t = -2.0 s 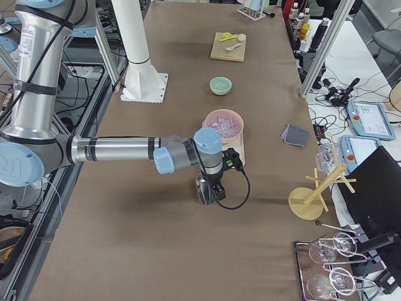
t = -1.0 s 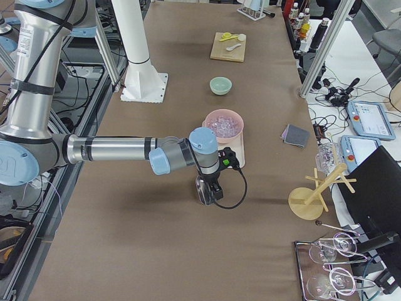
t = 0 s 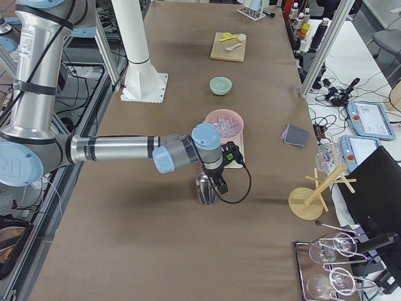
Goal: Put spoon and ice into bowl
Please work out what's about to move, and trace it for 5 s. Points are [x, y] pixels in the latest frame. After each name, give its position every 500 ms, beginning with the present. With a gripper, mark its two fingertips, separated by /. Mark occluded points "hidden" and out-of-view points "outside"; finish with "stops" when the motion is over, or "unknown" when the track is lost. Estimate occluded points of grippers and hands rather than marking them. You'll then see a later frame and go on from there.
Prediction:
clear ice cube: [223, 128] hidden hidden hidden [223, 128] [223, 128] [223, 127] [223, 123] [222, 119] [221, 104] [219, 87]
left gripper: [221, 193]/[226, 191] [224, 187]/[229, 186] [225, 176]/[230, 175] [223, 151]/[228, 150] [221, 126]/[225, 125] [221, 127]/[225, 127] [222, 127]/[225, 127] [221, 123]/[225, 123] [221, 119]/[224, 119] [219, 104]/[223, 104] [217, 87]/[221, 86]
right gripper: outside outside outside outside [235, 31]/[234, 29] [235, 34]/[235, 32] [236, 36]/[235, 34] [235, 38]/[235, 35] [235, 39]/[235, 36] [236, 41]/[235, 39] [237, 45]/[236, 42]

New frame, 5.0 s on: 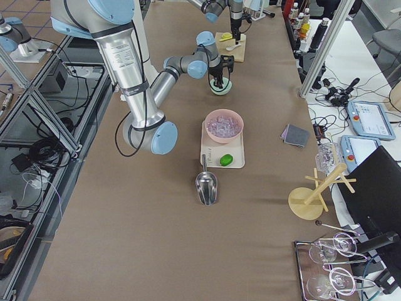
white spoon: [233, 47] [233, 47] [234, 52] [235, 57] [236, 62] hidden hidden hidden hidden [227, 84] [227, 84]
left gripper: [217, 87]/[221, 86] [212, 83]/[217, 82] [212, 86]/[216, 85] [212, 90]/[216, 89] [212, 94]/[216, 93] [218, 107]/[222, 107] [223, 120]/[228, 120] [235, 146]/[240, 145] [248, 177]/[254, 176] [255, 201]/[260, 199] [251, 215]/[257, 214]
right gripper: [237, 45]/[236, 42] [236, 48]/[236, 45] [237, 53]/[236, 50] [237, 58]/[237, 56] [237, 63]/[237, 61] [232, 66]/[232, 63] [227, 68]/[227, 66] [228, 51]/[228, 49] [232, 27]/[231, 24] [234, 13]/[233, 10] outside

